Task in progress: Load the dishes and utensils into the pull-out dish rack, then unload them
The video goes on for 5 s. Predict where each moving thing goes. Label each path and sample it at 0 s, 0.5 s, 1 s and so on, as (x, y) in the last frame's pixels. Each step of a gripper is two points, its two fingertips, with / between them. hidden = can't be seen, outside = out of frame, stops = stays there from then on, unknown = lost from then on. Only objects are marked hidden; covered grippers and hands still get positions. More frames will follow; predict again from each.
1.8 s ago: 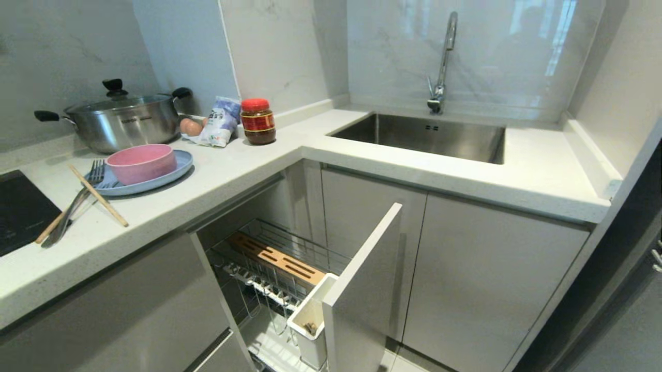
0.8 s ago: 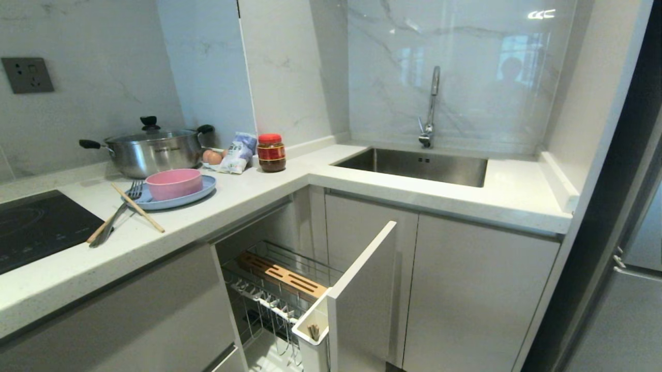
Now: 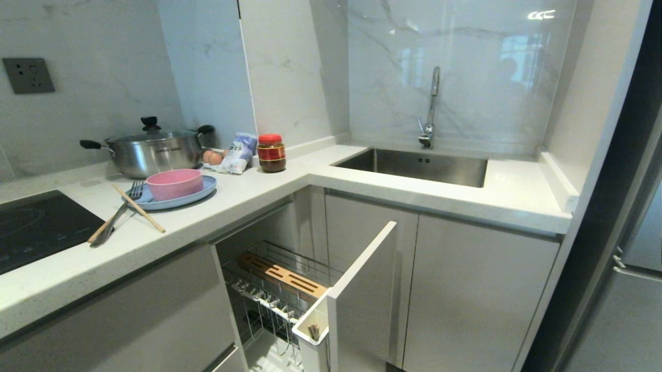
pull-out dish rack with gray front panel: (311, 312) (311, 312) (311, 312) (311, 312) (311, 312) (302, 308) (293, 305) (275, 296) (266, 292) (263, 291) (261, 289)
robot's left gripper: outside outside (311, 167)/(311, 167) (367, 256)/(367, 256) (365, 281)/(366, 281) (355, 276)/(356, 276) (339, 261)/(340, 262) (313, 247)/(314, 247) (319, 248)/(319, 248) (318, 249)/(319, 249) (304, 249)/(304, 249)

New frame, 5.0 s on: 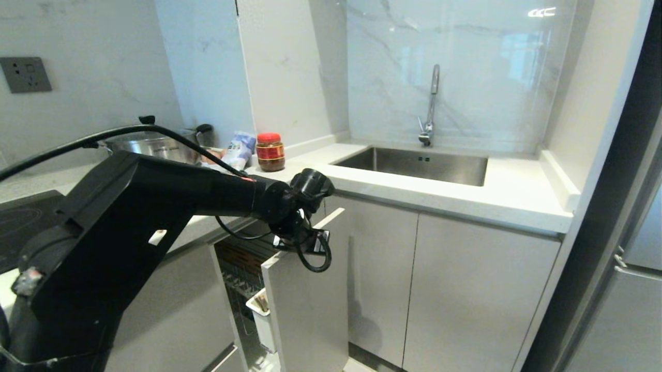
pull-out dish rack with gray front panel: (261, 289) (243, 281) (231, 274) (226, 271) stops
robot's left gripper: (304, 249)/(304, 249) (280, 235)/(281, 235) (253, 227)/(253, 227) (261, 231)/(261, 231) (266, 216)/(267, 216) (214, 141)/(215, 141) outside outside outside outside outside

